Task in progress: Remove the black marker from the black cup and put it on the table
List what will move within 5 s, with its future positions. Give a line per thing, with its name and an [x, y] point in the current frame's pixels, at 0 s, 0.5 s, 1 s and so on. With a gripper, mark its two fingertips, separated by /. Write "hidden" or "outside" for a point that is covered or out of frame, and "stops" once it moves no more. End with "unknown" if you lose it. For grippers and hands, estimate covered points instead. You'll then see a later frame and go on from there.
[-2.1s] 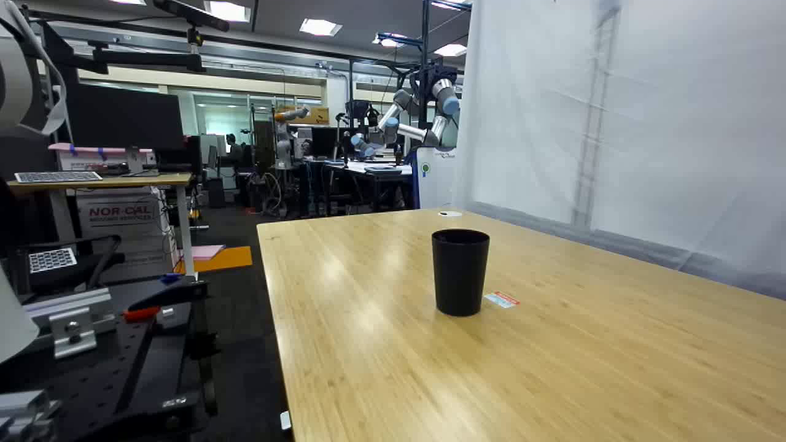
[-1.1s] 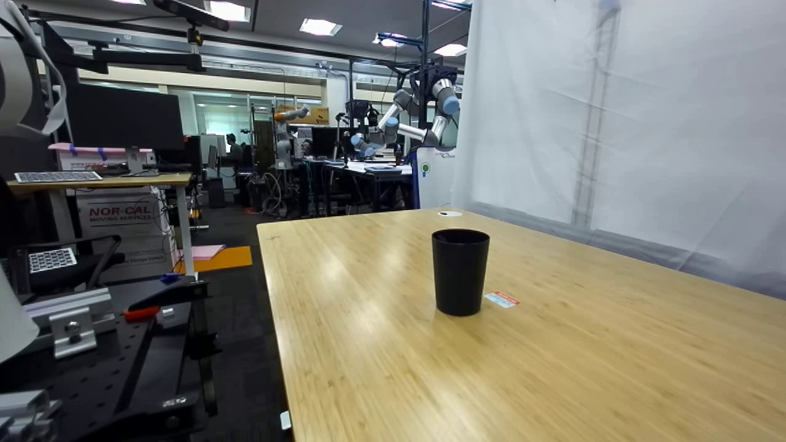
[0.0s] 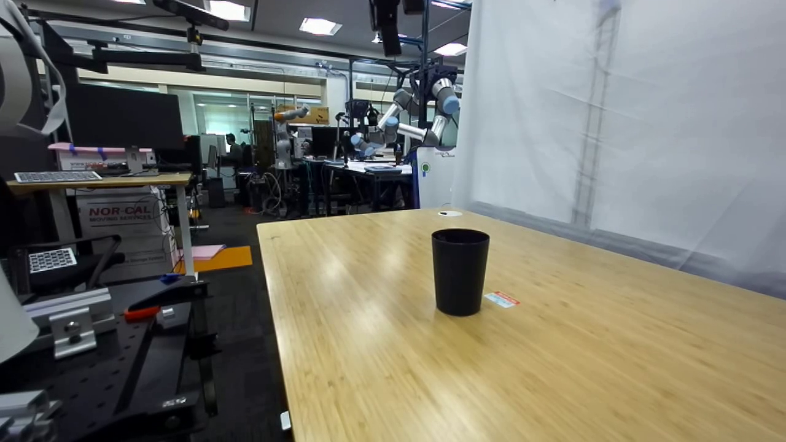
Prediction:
gripper: [418, 13]/[395, 54] [443, 50]/[432, 77] [463, 72]/[459, 86] [464, 110]/[468, 117] [431, 156]/[446, 157] [418, 171]/[435, 165] [432, 180]/[448, 172] [437, 194]/[451, 184] [438, 194]/[451, 184] [444, 197]/[456, 186] [468, 202]/[476, 187]

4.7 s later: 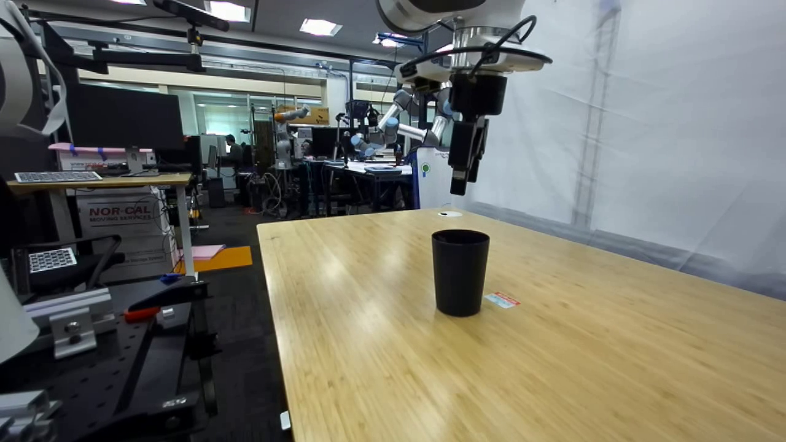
gripper: [459, 195]/[469, 182] [471, 209]/[480, 193] [466, 208]/[476, 194] [456, 227]/[468, 213] [457, 228]/[463, 220] [450, 240]/[457, 232] [450, 248]/[458, 238] [451, 248]/[456, 242] [449, 254]/[457, 244] [449, 257]/[453, 251] [452, 256]/[454, 253]

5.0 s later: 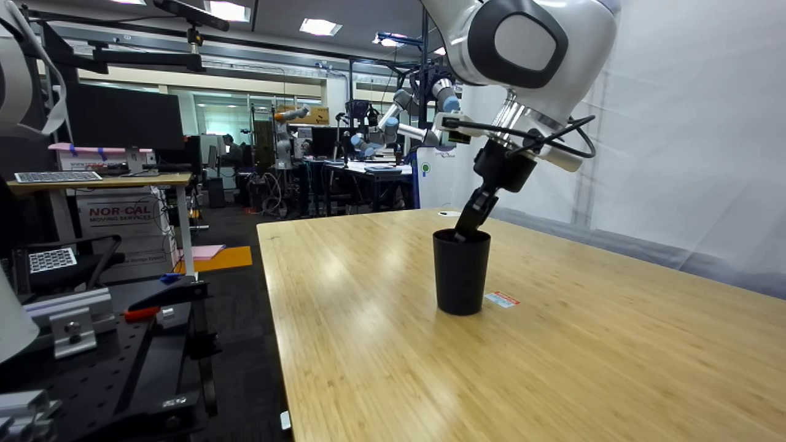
black marker: hidden [467, 260] [473, 248] [481, 225] [484, 197] [477, 180] [467, 178] [457, 190] [448, 208] [439, 227] [429, 247]
black cup: [462, 271] [466, 271] [471, 271] [476, 272] stops
gripper: [452, 256]/[454, 253] [465, 247]/[466, 244] [470, 231]/[472, 229] [480, 212]/[481, 210] [482, 177]/[483, 177] [473, 161]/[473, 161] [464, 161]/[462, 161] [453, 169]/[451, 169] [441, 195]/[438, 195] [433, 210]/[429, 209] [429, 229]/[425, 228]

